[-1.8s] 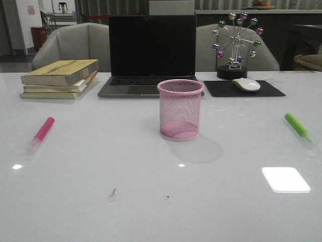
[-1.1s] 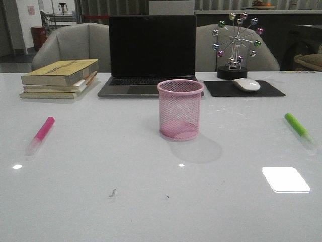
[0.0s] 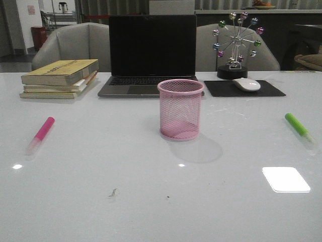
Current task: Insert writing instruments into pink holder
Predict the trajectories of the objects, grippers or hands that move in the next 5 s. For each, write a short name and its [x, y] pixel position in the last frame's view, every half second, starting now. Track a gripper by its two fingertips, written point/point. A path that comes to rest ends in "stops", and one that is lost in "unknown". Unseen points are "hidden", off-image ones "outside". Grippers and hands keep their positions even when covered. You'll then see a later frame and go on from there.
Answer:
green highlighter pen: [301, 131] [301, 131] [301, 131] [301, 131] [301, 131] [301, 131] [301, 131] [301, 130] [302, 128] [307, 128] [295, 76]
robot's right gripper: outside outside outside outside outside outside [290, 82]/[310, 84] [284, 113]/[303, 115] [289, 125]/[308, 127] [289, 125]/[303, 126] [284, 74]/[298, 75]

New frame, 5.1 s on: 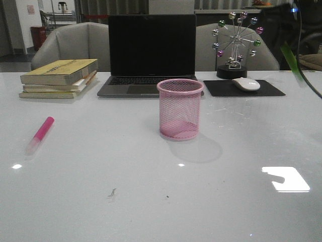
green highlighter pen: [292, 63] [221, 2] [187, 47] [176, 85] [177, 98] [178, 103] stops
robot's left gripper: outside outside outside outside outside outside outside outside outside [31, 20]/[50, 18] [51, 96]/[68, 94]
robot's right gripper: [277, 47]/[290, 48] outside [181, 10]/[194, 11] [168, 57]/[180, 57] [166, 48]/[183, 48] outside outside outside outside stops

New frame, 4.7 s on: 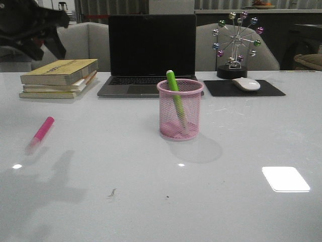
green highlighter pen: [178, 103] [178, 103] [178, 103] [178, 103] [178, 103] [178, 103] [178, 103] [178, 103] [178, 103] [181, 102] [184, 102]
pink highlighter pen: [40, 135] [40, 135] [39, 135] [37, 136] [57, 112] [114, 51] [166, 6] [193, 38] [180, 88] [175, 97] [174, 102]
robot's left gripper: [44, 52]/[62, 50] [52, 110]/[69, 109] [49, 119]/[66, 118] [48, 126]/[61, 125] [59, 118]/[68, 117] [114, 9]/[123, 9] outside [201, 2]/[212, 1] [188, 54]/[198, 54] [180, 63]/[195, 63] outside

